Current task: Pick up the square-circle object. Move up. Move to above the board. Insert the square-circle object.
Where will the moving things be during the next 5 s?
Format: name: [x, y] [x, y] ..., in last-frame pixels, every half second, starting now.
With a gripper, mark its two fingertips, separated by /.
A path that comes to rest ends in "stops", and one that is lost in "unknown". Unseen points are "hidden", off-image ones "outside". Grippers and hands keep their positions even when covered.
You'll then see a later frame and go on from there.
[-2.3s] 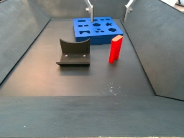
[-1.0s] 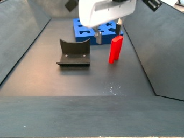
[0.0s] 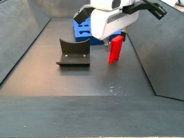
red square-circle peg: [116, 49] [116, 48] [116, 48] [116, 47] [118, 37] [115, 25] [111, 11] hidden hidden hidden hidden
gripper: [109, 50]/[122, 41] [112, 48]/[118, 44] [112, 47]/[118, 43] [112, 47]/[118, 43] [114, 36]/[120, 32] [110, 24]/[117, 21] [107, 6]/[114, 3] outside outside outside outside

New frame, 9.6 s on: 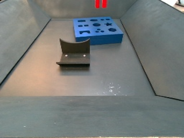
red square-circle peg: [101, 0] [101, 3] [102, 6] [105, 8] [107, 8] [107, 9] [106, 10] [104, 10] [104, 10] [105, 10] [106, 10]
gripper: outside outside [98, 3]/[105, 2] [101, 5]/[108, 4] [104, 5]/[110, 4] [104, 7]/[110, 6] [102, 6]/[108, 5] [100, 7]/[106, 6] [101, 7]/[107, 6] [102, 7]/[108, 6] [102, 8]/[109, 7]

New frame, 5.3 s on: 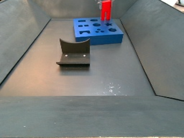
gripper: [102, 8]/[109, 7] [102, 8]/[108, 7] [102, 8]/[108, 7] [103, 8]/[109, 7] [104, 9]/[110, 8] [107, 7]/[113, 6] [106, 7]/[112, 7] [106, 7]/[112, 6] [103, 6]/[110, 6] [104, 7]/[110, 6] [104, 7]/[111, 7]

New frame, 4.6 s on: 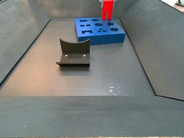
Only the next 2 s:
red square-circle peg: [108, 10] [108, 10] [107, 12] [107, 14] [106, 16]
gripper: [104, 7]/[110, 6] [105, 8]/[111, 7] [105, 9]/[111, 9] [105, 13]/[111, 12] [102, 14]/[108, 13]

